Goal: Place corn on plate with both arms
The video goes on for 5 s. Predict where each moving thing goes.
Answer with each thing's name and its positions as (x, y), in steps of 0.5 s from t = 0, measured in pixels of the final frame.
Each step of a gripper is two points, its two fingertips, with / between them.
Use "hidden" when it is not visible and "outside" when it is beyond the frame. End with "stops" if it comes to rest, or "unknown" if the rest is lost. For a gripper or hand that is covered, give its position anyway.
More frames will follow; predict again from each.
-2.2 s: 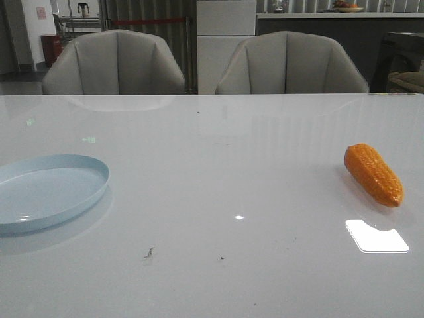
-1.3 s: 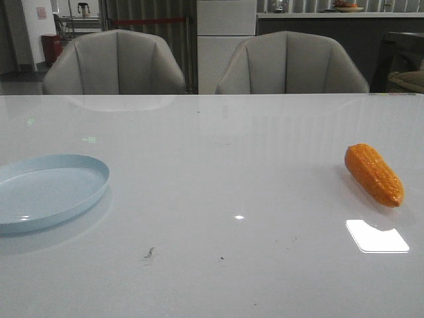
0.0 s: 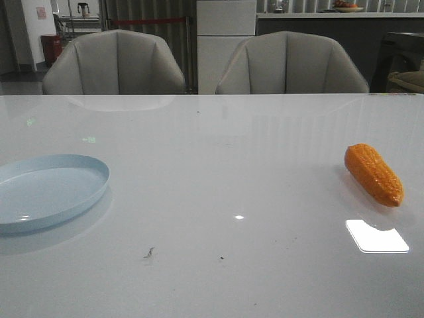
light blue plate: (33, 193) (33, 193) (33, 193) (33, 193) (33, 193) (33, 193) (35, 190) (63, 171) (164, 158) (214, 189) (204, 196)
robot's left gripper: outside outside outside outside outside outside outside outside (113, 135)/(121, 133) (155, 177)/(162, 177) (136, 180)/(158, 181)

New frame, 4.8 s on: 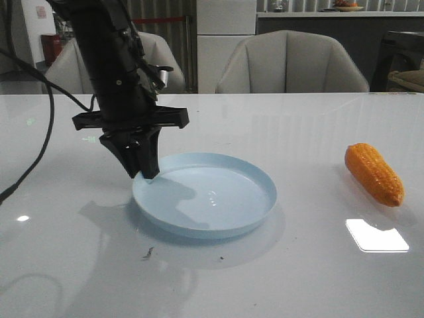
orange corn cob: (374, 175) (374, 175) (374, 175) (374, 175) (374, 175) (369, 172) (366, 170) (366, 165) (366, 158) (351, 142) (264, 84)
robot's left gripper: (142, 182)/(152, 182) (130, 181)/(158, 184) (122, 97)/(142, 101) outside outside outside outside outside stops
robot's right gripper: outside outside outside outside (381, 160)/(412, 160) (360, 179)/(391, 180) (358, 187)/(389, 188) (351, 189)/(385, 190) (349, 191)/(388, 191) (342, 152)/(373, 152) (255, 88)/(283, 87)

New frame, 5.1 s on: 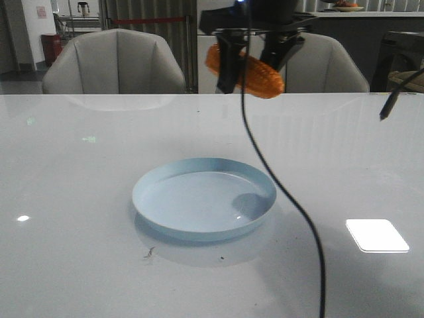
orange corn cob: (244, 72) (205, 138) (206, 165) (207, 185) (209, 183) (213, 180) (218, 177) stops
robot's right gripper: (226, 94)/(255, 91) (188, 165)/(217, 157) (179, 178)/(208, 169) (191, 212)/(221, 200) (180, 154)/(212, 146) outside outside outside outside outside outside

